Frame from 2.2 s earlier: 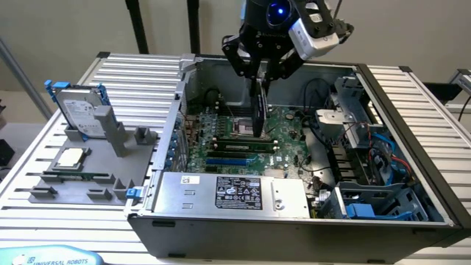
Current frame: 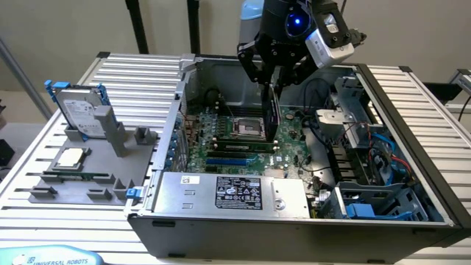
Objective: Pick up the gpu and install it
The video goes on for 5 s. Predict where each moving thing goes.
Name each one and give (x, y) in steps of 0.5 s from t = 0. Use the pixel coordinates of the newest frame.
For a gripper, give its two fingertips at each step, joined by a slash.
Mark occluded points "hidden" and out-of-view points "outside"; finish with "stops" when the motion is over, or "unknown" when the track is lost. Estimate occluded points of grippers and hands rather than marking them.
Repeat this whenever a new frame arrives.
gripper: (274, 100)/(265, 100) (275, 100)/(266, 100) (274, 101)/(265, 102) (273, 103)/(265, 103) (273, 104)/(264, 105) (272, 106)/(264, 107) (271, 107)/(263, 109) (270, 108)/(263, 111) (269, 110)/(263, 113) (268, 111)/(262, 115) (268, 113)/(262, 117)

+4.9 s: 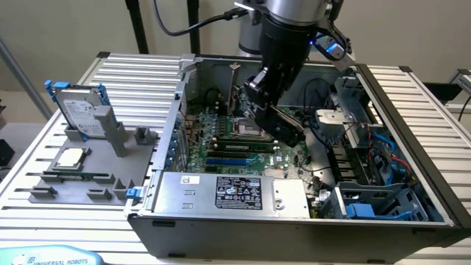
black graphics card: (266, 116) (265, 117) (264, 118) (263, 119) (263, 121) (262, 123) (262, 124) (261, 126) (257, 129) (253, 132) (248, 136)
gripper: (268, 113)/(262, 117) (267, 114)/(262, 119) (266, 116)/(262, 121) (266, 117)/(262, 123) (265, 119)/(262, 125) (264, 121)/(263, 127) (263, 123)/(263, 129) (262, 124)/(262, 131) (258, 127)/(258, 133) (254, 130)/(254, 136) (249, 133)/(249, 140)

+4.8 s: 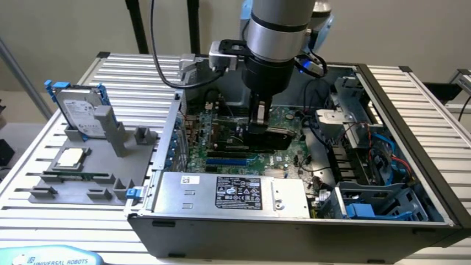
black graphics card: (251, 135) (245, 138) (238, 141) (230, 143) (229, 143) (227, 144) (226, 144) stops
gripper: (251, 132)/(251, 138) (245, 135)/(245, 141) (239, 138)/(238, 144) (232, 141)/(231, 147) (228, 142)/(227, 148) (228, 142)/(227, 148) stops

